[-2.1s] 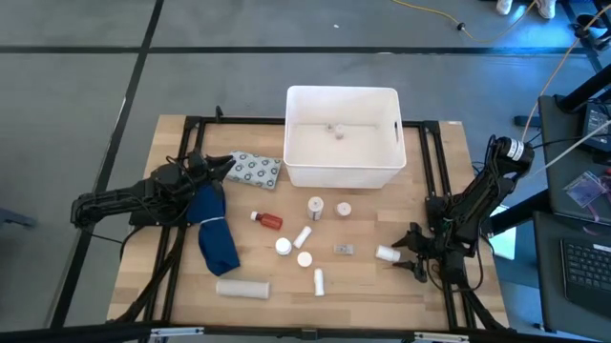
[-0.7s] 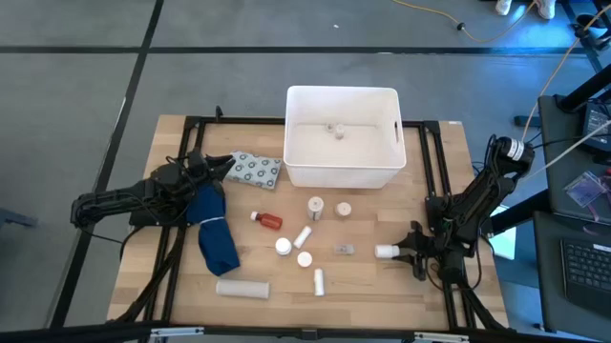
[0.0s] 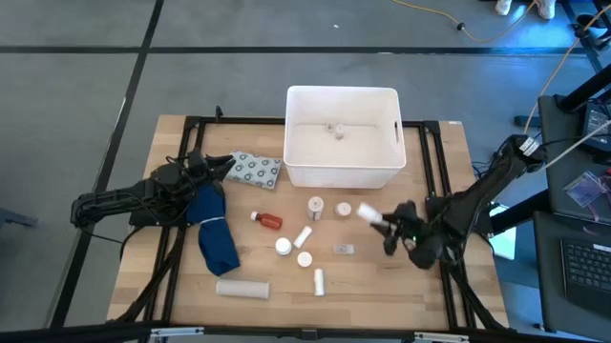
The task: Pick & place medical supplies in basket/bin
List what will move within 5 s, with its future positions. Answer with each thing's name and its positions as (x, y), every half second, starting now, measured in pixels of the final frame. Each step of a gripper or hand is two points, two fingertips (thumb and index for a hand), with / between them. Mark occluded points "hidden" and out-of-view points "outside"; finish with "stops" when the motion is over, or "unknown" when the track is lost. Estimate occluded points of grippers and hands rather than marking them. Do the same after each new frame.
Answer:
white pill bottle: (370, 214) (358, 149) (351, 111) hidden hidden (349, 150) (349, 152) (349, 153) hidden (349, 153) (349, 153)
robot's left gripper: (234, 157)/(237, 161) (234, 157)/(237, 161) (234, 157)/(237, 161) (234, 157)/(237, 161) (234, 157)/(237, 161) (234, 157)/(237, 161) (234, 157)/(237, 161) (234, 157)/(237, 161) (234, 157)/(237, 161) (240, 171)/(241, 177) (249, 192)/(247, 203)
robot's right gripper: (371, 222)/(376, 215) (370, 135)/(377, 128) (353, 126)/(360, 121) (355, 145)/(361, 140) (354, 154)/(360, 148) (354, 157)/(359, 150) (351, 160)/(360, 150) (328, 133)/(339, 123) (321, 161)/(328, 145) (342, 200)/(344, 183) (351, 207)/(355, 195)

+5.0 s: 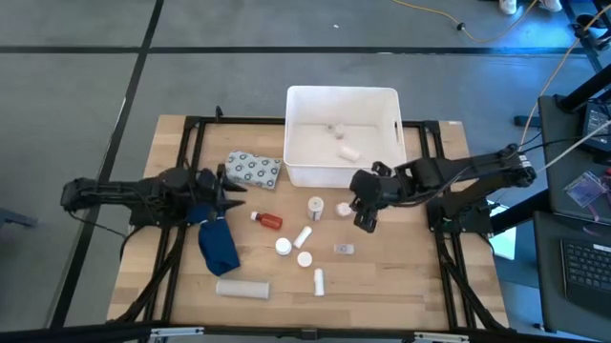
red bottle with white cap: (267, 220) (267, 220) (267, 220) (268, 220) (268, 220) (267, 220) (266, 219) (268, 211) (287, 171) (306, 130) (318, 106)
robot's left gripper: (249, 192)/(247, 203) (255, 208)/(253, 219) (258, 207)/(257, 217) (257, 212)/(256, 222) (259, 213)/(258, 223) (261, 215)/(260, 221) (257, 213)/(256, 223) (260, 214)/(260, 221) (287, 193)/(286, 201) (296, 129)/(298, 138) (306, 96)/(302, 102)
robot's right gripper: (351, 207)/(355, 195) (349, 214)/(354, 203) (349, 214)/(354, 203) (349, 214)/(354, 203) (349, 214)/(354, 203) (352, 214)/(357, 203) (352, 214)/(357, 203) (352, 214)/(357, 203) (359, 212)/(364, 201) (362, 208)/(368, 196) (363, 205)/(369, 194)

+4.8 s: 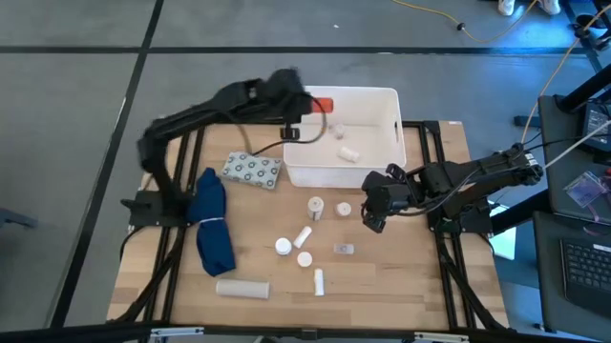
red bottle with white cap: (318, 106) hidden hidden hidden hidden (323, 147) stops
white plastic bin: (344, 136) (339, 138) (334, 139) stops
human hand: outside outside outside (334, 330)/(318, 321) (333, 327)/(319, 321) (332, 324)/(314, 321) (335, 327)/(314, 322) (332, 331)/(310, 324) (327, 331)/(305, 325) outside outside
robot's left gripper: (303, 99)/(304, 108) (313, 113)/(306, 115) (322, 118)/(314, 118) (326, 128)/(318, 128) (322, 124)/(314, 124) (324, 123)/(316, 124) (326, 125)/(316, 126) (329, 122)/(318, 124) (330, 97)/(323, 105) (309, 89)/(312, 104) (290, 123)/(289, 137)
robot's right gripper: (363, 205)/(368, 194) (363, 205)/(369, 194) (362, 203)/(368, 192) (362, 203)/(368, 192) (362, 203)/(368, 192) (362, 203)/(368, 192) (362, 203)/(368, 192) (362, 203)/(368, 192) (362, 203)/(368, 192) (358, 207)/(364, 196) (352, 235)/(354, 222)

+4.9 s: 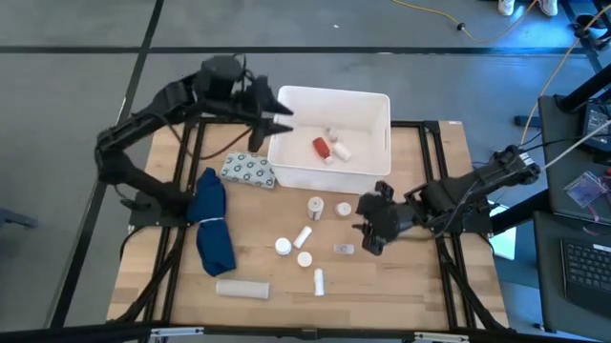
white pill bottle: (342, 152) (344, 151) (344, 151) (343, 151) (344, 151) (343, 151) (343, 151) (343, 151) (344, 151) (349, 151) (356, 156)
small clear vial: (344, 249) (344, 249) (344, 249) (344, 249) (349, 239) (351, 148) (347, 108) hidden hidden (343, 146) (343, 146)
robot's left gripper: (291, 114)/(291, 128) (281, 149)/(279, 163) (276, 170)/(272, 184) (277, 173)/(272, 186) (273, 170)/(268, 183) (273, 153)/(272, 166) (272, 148)/(273, 162) (269, 137)/(273, 152) (267, 132)/(272, 147) stops
robot's right gripper: (353, 227)/(357, 214) (344, 253)/(346, 240) (343, 256)/(344, 244) (340, 256)/(342, 246) (339, 245)/(340, 235) (341, 141)/(346, 133) (335, 124)/(341, 118) (330, 142)/(336, 137) (328, 144)/(335, 140) (326, 146)/(336, 139) (320, 141)/(330, 131)

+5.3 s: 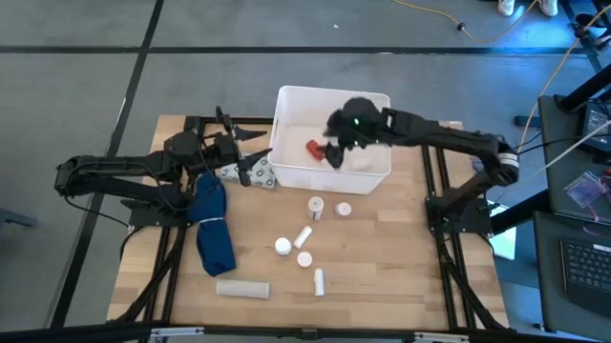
orange pill bottle with white cap: (305, 260) (305, 260) (305, 260) hidden hidden hidden hidden hidden (304, 245) (308, 211) hidden
robot's left gripper: (267, 133)/(272, 147) (273, 150)/(274, 165) (283, 178)/(282, 192) (288, 188)/(287, 202) (288, 189)/(287, 202) (287, 189)/(286, 203) (287, 189)/(286, 203) (287, 189)/(286, 203) (288, 189)/(287, 203) (282, 187)/(276, 203) (262, 173)/(257, 191)
robot's right gripper: (316, 150)/(323, 137) (314, 214)/(313, 194) (311, 249)/(309, 230) (305, 267)/(300, 249) (304, 271)/(298, 254) (304, 270)/(299, 252) (304, 267)/(299, 250) (303, 265)/(300, 252) (306, 258)/(304, 245) (303, 225)/(301, 210) (320, 156)/(321, 141)

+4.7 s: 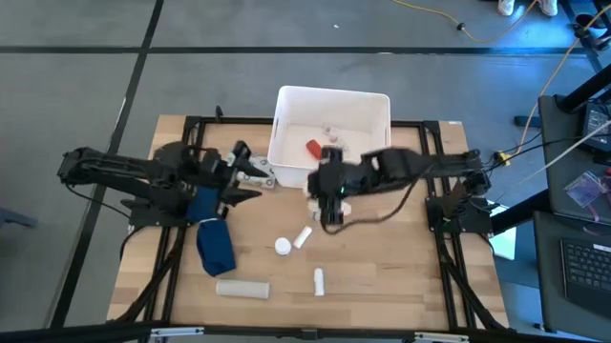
red bottle with white cap: (317, 152) (317, 152) (317, 152) (317, 152) hidden hidden hidden (327, 142) stops
small clear vial: (343, 149) (343, 149) (343, 149) hidden hidden hidden hidden hidden hidden (343, 133) (343, 133)
orange pill bottle with white cap: (310, 189) hidden hidden hidden hidden hidden hidden hidden (319, 150) stops
robot's right gripper: (309, 196)/(310, 180) (315, 139)/(318, 126) (305, 144)/(308, 133) (310, 159)/(313, 148) (313, 158)/(316, 147) (316, 151)/(322, 140) (314, 155)/(321, 139) (305, 141)/(313, 124) (281, 185)/(280, 162) (278, 242)/(276, 219) (279, 247)/(279, 225)

